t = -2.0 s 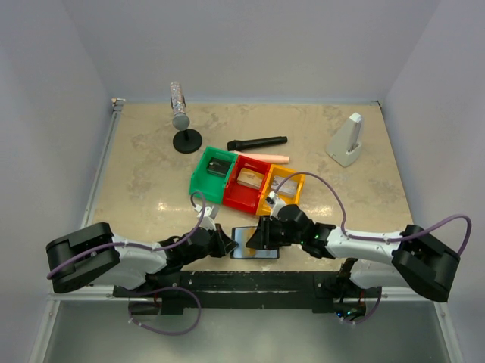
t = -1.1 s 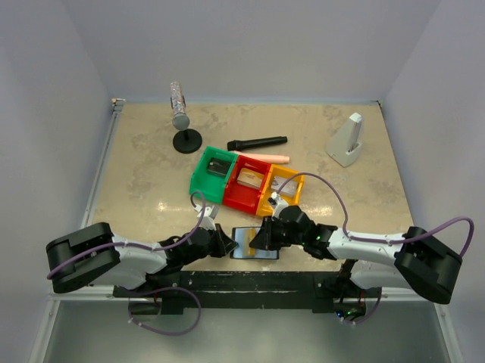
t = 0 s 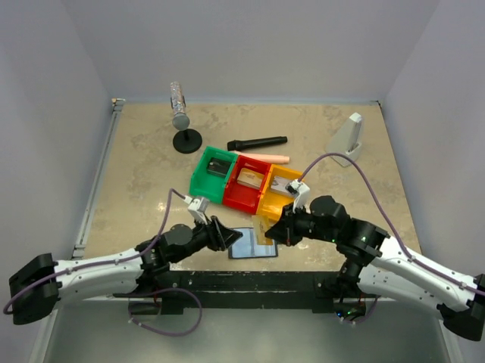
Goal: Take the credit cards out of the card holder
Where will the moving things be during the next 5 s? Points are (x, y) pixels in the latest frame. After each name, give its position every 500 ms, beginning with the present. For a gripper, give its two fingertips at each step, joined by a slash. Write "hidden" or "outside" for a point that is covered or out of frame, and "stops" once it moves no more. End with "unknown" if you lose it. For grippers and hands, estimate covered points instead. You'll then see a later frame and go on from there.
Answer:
gold credit card: (262, 230) (256, 243) (257, 243) (255, 240) (251, 238) (249, 238) (248, 234) (244, 214) (238, 184) (244, 173) (248, 176)
robot's left gripper: (234, 231)/(241, 233) (242, 231)/(244, 237) (238, 228)/(238, 236) (244, 237)/(245, 245) (242, 236)/(242, 244) (243, 240)/(243, 242) (243, 242)/(243, 242) (238, 219)/(238, 219) (235, 188)/(235, 188) (243, 176)/(243, 176) (249, 178)/(249, 178)
robot's right gripper: (266, 233)/(266, 233) (261, 245)/(261, 245) (262, 246)/(262, 246) (260, 241)/(260, 241) (257, 239)/(257, 239) (255, 241)/(255, 241) (254, 242)/(255, 241) (273, 241)/(284, 230) (284, 243)/(296, 234) (288, 245)/(300, 236) (290, 244)/(302, 235)

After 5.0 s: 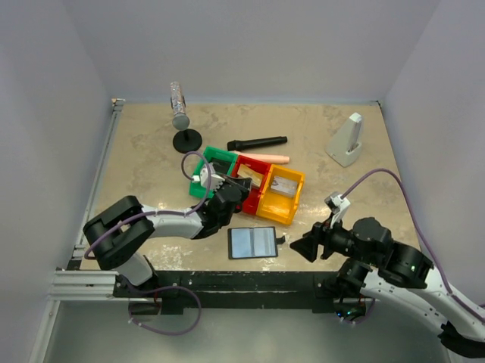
robot's left gripper: (249, 178)/(249, 178) (250, 177)/(250, 177) (250, 179)/(250, 179) (250, 179)/(250, 179) (252, 180)/(254, 178) (253, 182)/(255, 179) (247, 186)/(248, 185) (240, 188)/(240, 188) (243, 187)/(243, 187) (246, 182)/(246, 182) (246, 181)/(246, 181)

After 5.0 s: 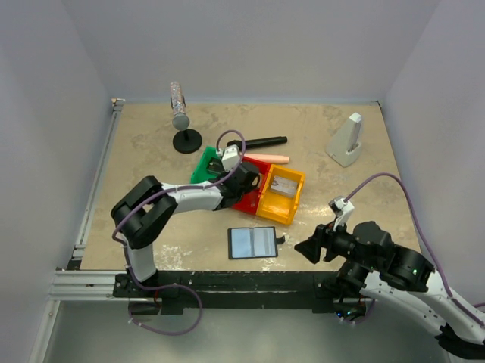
robot's left gripper: (246, 181)/(246, 181) (241, 169)/(246, 168) (213, 234)/(227, 233) (210, 239)/(224, 236) (212, 238)/(224, 237) (217, 236)/(229, 237) (230, 234)/(241, 235) (248, 236)/(259, 240) (249, 238)/(260, 242) (253, 237)/(264, 242) (253, 235)/(264, 240)
robot's right gripper: (295, 246)/(308, 239) (290, 247)/(306, 239) (277, 248)/(296, 241) (276, 243)/(288, 240) (279, 240)/(285, 239) (281, 237)/(281, 237) (277, 237)/(277, 237) stops

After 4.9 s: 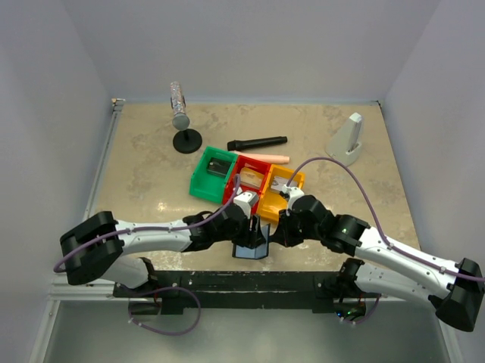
black card holder: (252, 243) (252, 242) (252, 242) (252, 242) (253, 242) (254, 241) (254, 242) (256, 243) (259, 244) (261, 246) (263, 246)
robot's left gripper: (254, 236)/(265, 240) (249, 234)/(260, 238) (247, 229)/(258, 233) (251, 235)/(262, 239) (252, 236)/(264, 240) (251, 236)/(262, 240) (237, 231)/(249, 234) (242, 233)/(253, 237) (243, 234)/(254, 238) (243, 237)/(255, 241) (244, 239)/(256, 244)
robot's right gripper: (273, 238)/(274, 238) (273, 237)/(273, 237) (273, 237)/(273, 237) (273, 237)/(273, 237) (273, 237)/(273, 237) (272, 237)/(272, 237) (273, 237)/(273, 237) (274, 238)/(274, 238) (285, 245)/(285, 245) (292, 250)/(292, 250) (293, 252)/(293, 252)

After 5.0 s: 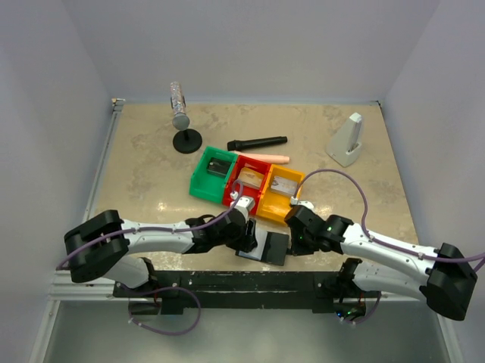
robot's left gripper: (245, 240)/(257, 244) (255, 241)/(265, 246) (259, 242)/(269, 247) (268, 242)/(277, 247) (257, 233)/(266, 238) (232, 240)/(236, 241) (235, 240)/(239, 241) (236, 240)/(240, 241) (236, 239)/(239, 240) (244, 240)/(245, 240) (245, 242)/(245, 242)
robot's right gripper: (293, 252)/(293, 252) (292, 251)/(292, 251) (292, 250)/(292, 250) (290, 248)/(298, 247) (288, 241)/(288, 241) (265, 242)/(265, 242) (258, 243)/(264, 243) (256, 244)/(262, 243) stops

